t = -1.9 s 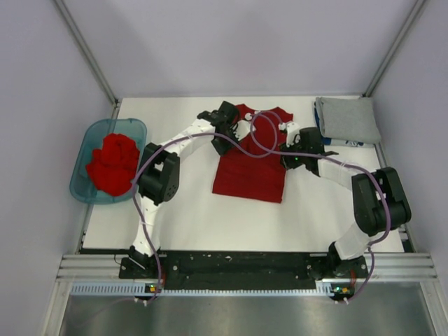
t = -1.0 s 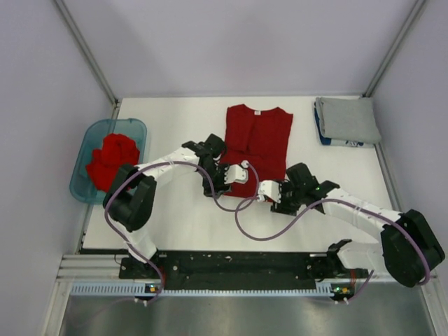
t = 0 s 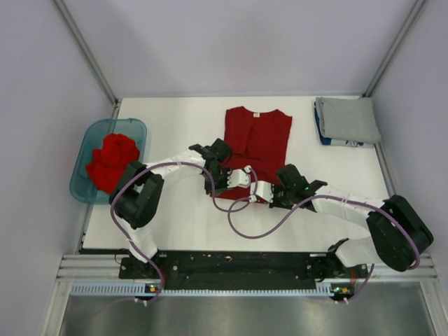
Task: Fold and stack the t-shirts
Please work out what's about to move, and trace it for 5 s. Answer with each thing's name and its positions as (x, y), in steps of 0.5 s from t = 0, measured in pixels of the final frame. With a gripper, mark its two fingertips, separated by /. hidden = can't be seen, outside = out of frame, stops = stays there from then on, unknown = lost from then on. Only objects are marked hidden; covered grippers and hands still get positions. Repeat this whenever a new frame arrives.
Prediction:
dark red t-shirt: (252, 157) (248, 180) (243, 191) (249, 179) (250, 177) (250, 177) (250, 177) (249, 177) (253, 173) (287, 150) (319, 127)
robot's left gripper: (218, 195)/(218, 195) (203, 212)/(203, 212) (208, 188)/(208, 188) (220, 150)/(220, 150) (219, 149)/(219, 150) (204, 136)/(208, 141) (222, 169)/(226, 174) (220, 180)/(223, 184) (211, 169)/(217, 176) (197, 145)/(205, 154) (194, 147)/(202, 155)
robot's right gripper: (276, 201)/(276, 200) (271, 219)/(271, 219) (280, 201)/(280, 201) (286, 165)/(286, 165) (282, 158)/(283, 157) (282, 143)/(298, 143) (276, 171)/(289, 175) (269, 169)/(276, 173) (275, 171)/(275, 171) (306, 133)/(306, 133) (337, 103)/(337, 103)

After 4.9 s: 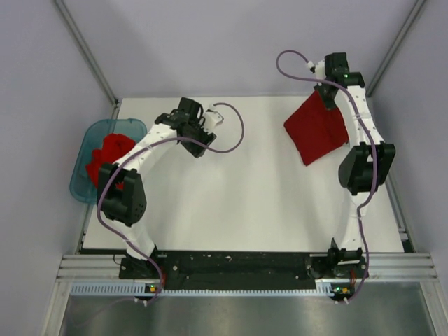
dark red t-shirt: (317, 129) (330, 116) (335, 109) (341, 112) (347, 115) (350, 116) (352, 117) stops
robot's left gripper: (194, 146)/(202, 155) (194, 149)/(203, 158) (194, 150)/(203, 159) (195, 151)/(203, 159) (195, 153)/(203, 161) (195, 156)/(203, 164) (193, 158)/(201, 166) (186, 162)/(194, 170) (180, 162)/(189, 171) (151, 162)/(173, 171) (150, 164)/(173, 169)
robot's right gripper: (333, 106)/(334, 106) (347, 95)/(347, 94) (353, 85)/(353, 85) (371, 80)/(372, 80) (373, 102)/(374, 102) (371, 98)/(398, 95) (330, 100)/(336, 98) (332, 129)/(332, 129) (302, 131)/(320, 127) (292, 162)/(315, 156) (304, 167)/(329, 166)

